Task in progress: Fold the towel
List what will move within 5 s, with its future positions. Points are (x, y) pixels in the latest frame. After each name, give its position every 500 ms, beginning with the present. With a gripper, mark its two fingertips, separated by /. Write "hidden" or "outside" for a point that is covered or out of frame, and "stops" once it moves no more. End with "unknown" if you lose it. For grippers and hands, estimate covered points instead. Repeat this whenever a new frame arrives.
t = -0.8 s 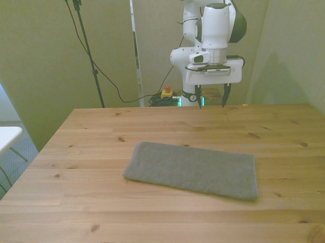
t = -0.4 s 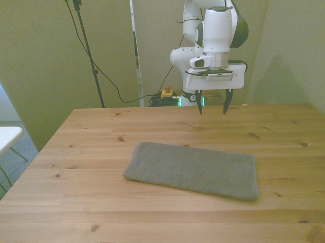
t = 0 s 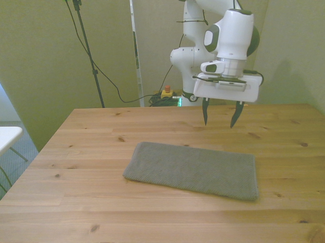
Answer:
gripper: (207, 125)/(231, 128) (232, 154)/(260, 161) (238, 160)/(264, 172) (241, 166)/(267, 179) (238, 166)/(263, 179) (230, 164)/(252, 176) (223, 162)/(244, 175) (217, 160)/(236, 172) (222, 165)/(230, 169) (227, 163)/(228, 164) (229, 151)/(229, 151)

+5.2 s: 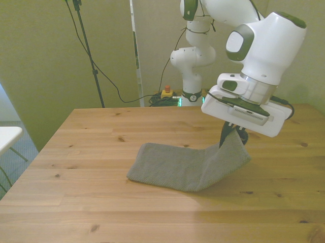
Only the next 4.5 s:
grey towel: (191, 163) (186, 160) (178, 159) (172, 159) (166, 158) (163, 159) (160, 161) stops
gripper: (223, 149)/(223, 150) (215, 141)/(215, 142) (198, 141)/(199, 141) (183, 142)/(183, 142) (167, 141)/(168, 141) (157, 140)/(157, 140) (156, 139)/(157, 139) (156, 124)/(168, 125) (196, 120)/(218, 122) (232, 108)/(257, 108)

